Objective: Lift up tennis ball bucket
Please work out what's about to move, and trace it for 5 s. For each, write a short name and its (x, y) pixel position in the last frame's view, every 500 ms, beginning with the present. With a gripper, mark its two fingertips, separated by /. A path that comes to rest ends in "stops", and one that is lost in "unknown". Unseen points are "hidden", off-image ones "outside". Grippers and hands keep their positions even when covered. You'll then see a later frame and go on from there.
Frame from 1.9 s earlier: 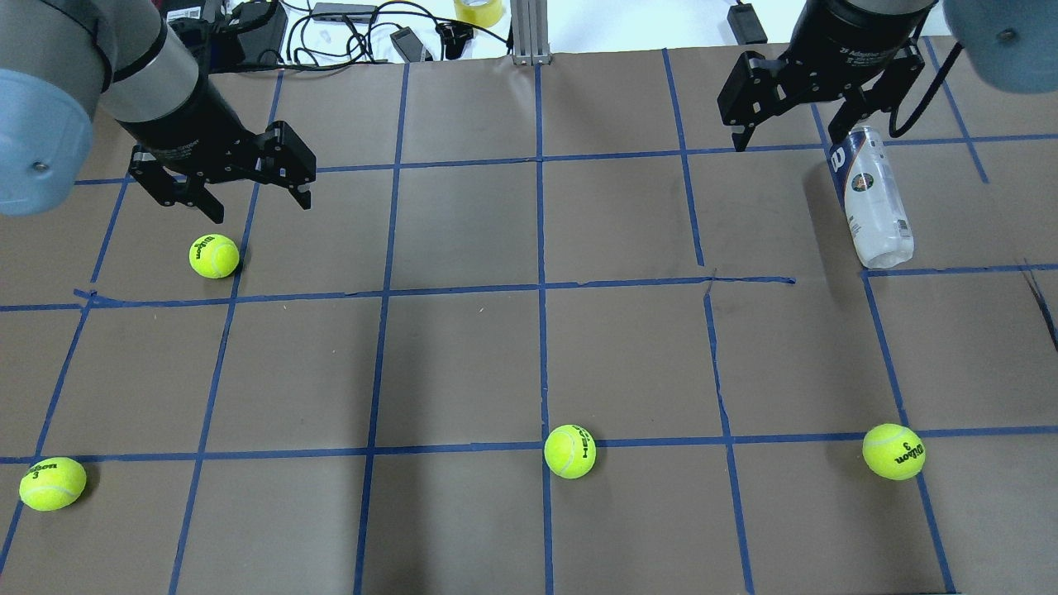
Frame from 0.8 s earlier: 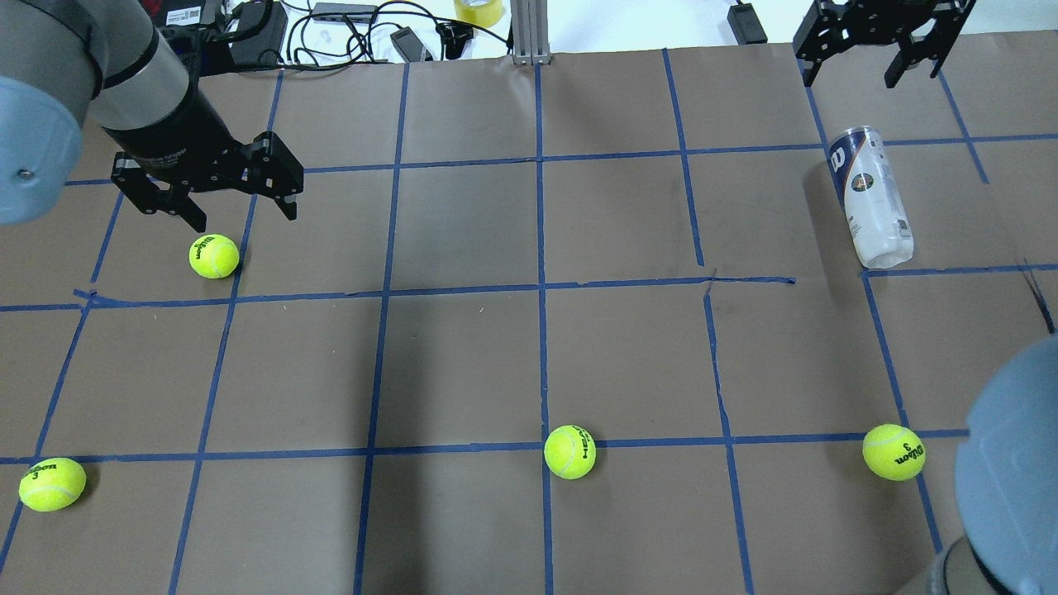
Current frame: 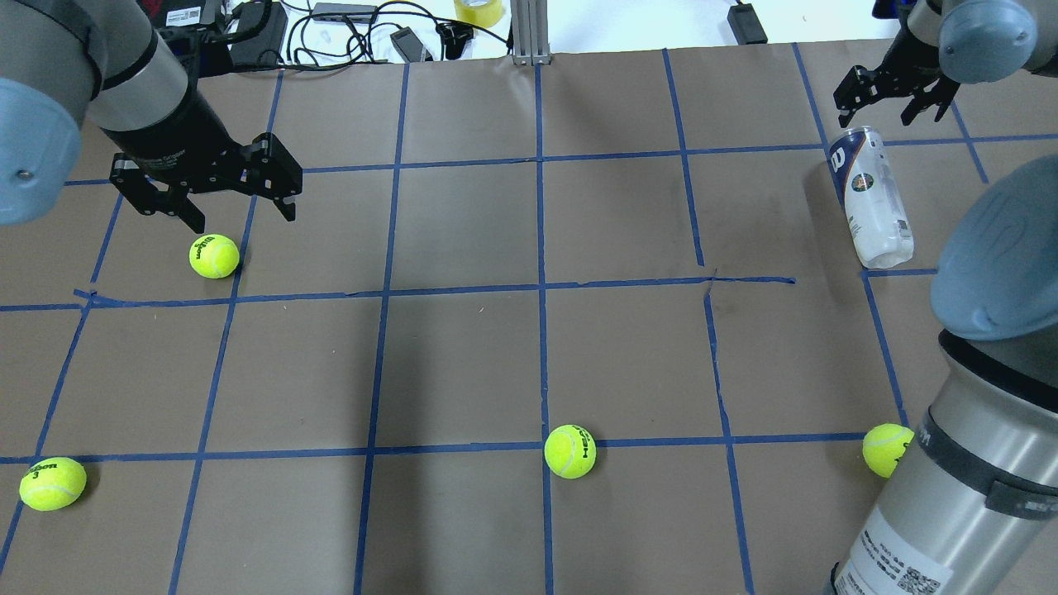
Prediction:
white and blue tennis ball can: (871, 197) (871, 197) (871, 197) (871, 197) (873, 194) (883, 170) (831, 160) (720, 174) (607, 191) (550, 214) (525, 230)
robot's left gripper: (206, 226)/(289, 214) (206, 226)/(289, 214) (203, 225)/(286, 213) (183, 231)/(268, 218) (182, 234)/(266, 221) (181, 234)/(266, 220) (175, 230)/(260, 216) (172, 227)/(257, 212) (151, 223)/(236, 209) (139, 222)/(225, 208) (120, 218)/(206, 206)
robot's right gripper: (845, 124)/(902, 122) (834, 142)/(889, 141) (825, 149)/(879, 150) (821, 151)/(874, 153) (827, 153)/(872, 153) (816, 128)/(861, 121) (698, 132)/(737, 107) (615, 179)/(640, 139) (533, 221)/(542, 174) (475, 254)/(474, 208) (461, 263)/(460, 217)

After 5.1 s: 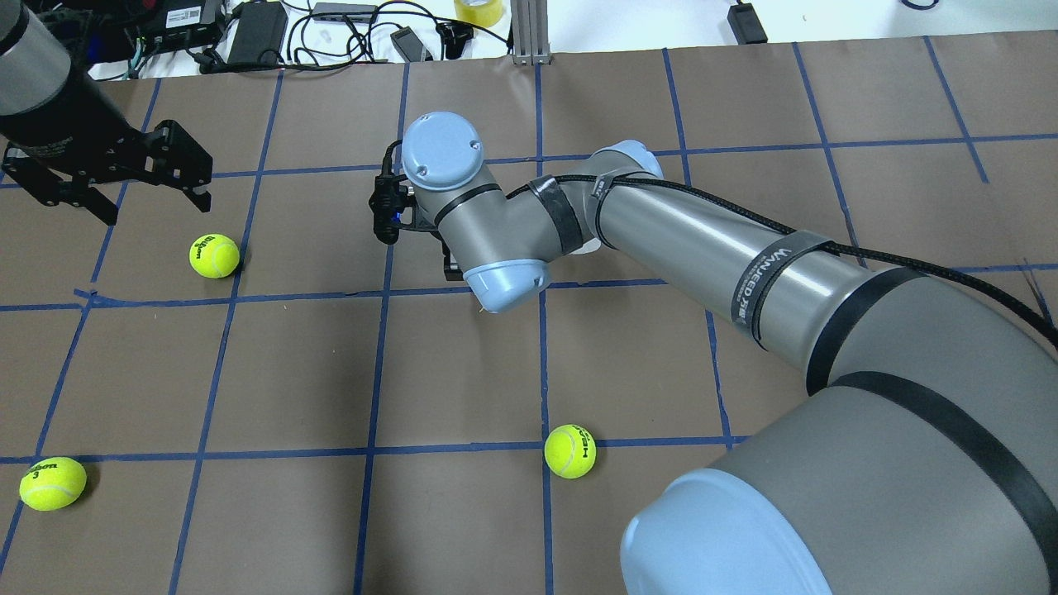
white and blue tennis ball can: (524, 233) (518, 242) (514, 246) stops
robot's left gripper: (118, 218)/(205, 206) (120, 218)/(205, 205) (122, 216)/(207, 203) (125, 215)/(209, 202) (139, 216)/(221, 202) (186, 215)/(261, 197) (292, 215)/(350, 192) (374, 226)/(424, 200) (413, 240)/(460, 218) (431, 249)/(476, 228) (447, 253)/(489, 232)
robot's right gripper: (458, 264)/(458, 218) (449, 267)/(452, 221) (446, 265)/(449, 219) (441, 267)/(447, 211) (440, 245)/(448, 188) (520, 169)/(541, 109) (612, 116)/(657, 50) (666, 93)/(736, 42) (710, 150)/(790, 122) (716, 127)/(807, 122) (739, 114)/(831, 114)

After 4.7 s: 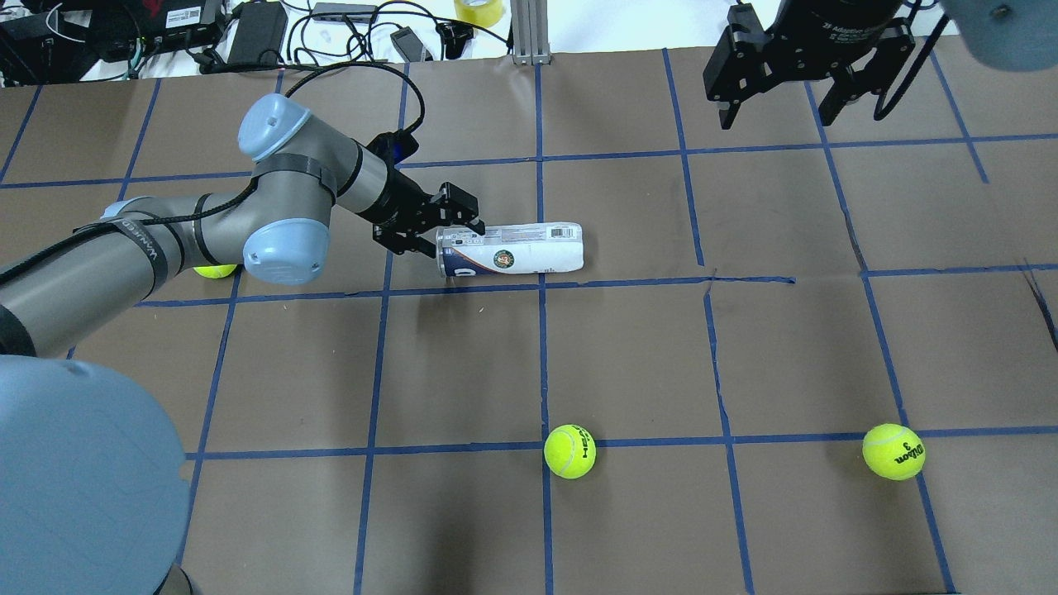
white and blue tennis ball can: (509, 250) (505, 242) (501, 234) (479, 224) (452, 216) (446, 210) (440, 204) (437, 200) stops
robot's left gripper: (436, 252)/(481, 230) (458, 251)/(491, 234) (470, 214)/(477, 210) (456, 190)/(461, 187) (449, 183)/(451, 182) (442, 173)/(444, 172) (441, 170)/(443, 169) stops

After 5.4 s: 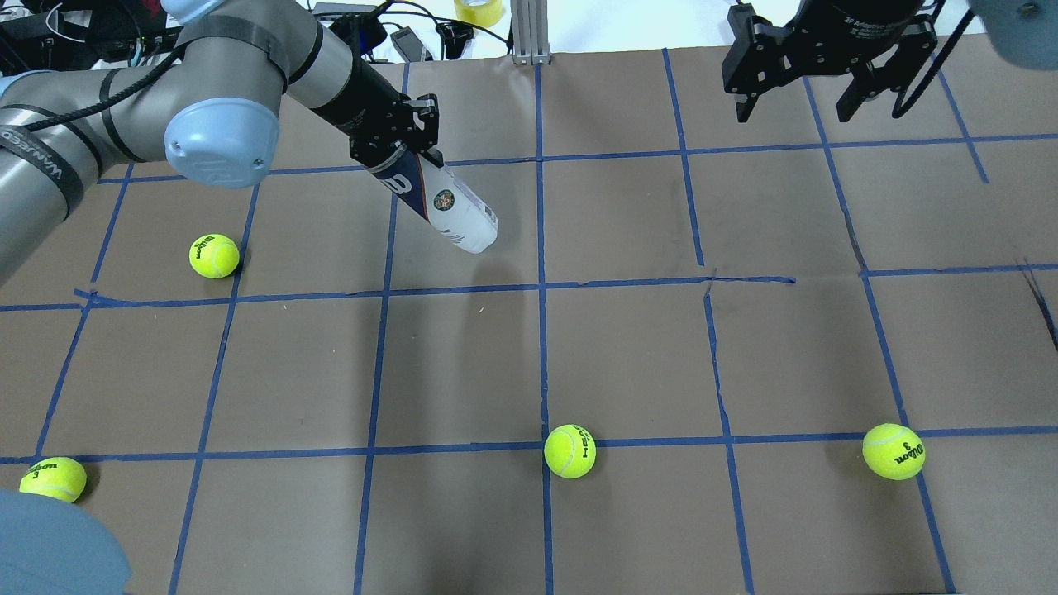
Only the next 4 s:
white and blue tennis ball can: (433, 195) (406, 184) (405, 173) (420, 174) (429, 182) (429, 176) stops
robot's left gripper: (436, 163)/(438, 162) (412, 154)/(414, 153) (422, 139)/(425, 139) (435, 147)/(437, 147) (440, 158)/(444, 157) (422, 153)/(460, 151) (379, 109)/(451, 104) (302, 124)/(379, 112) (251, 150)/(334, 138)

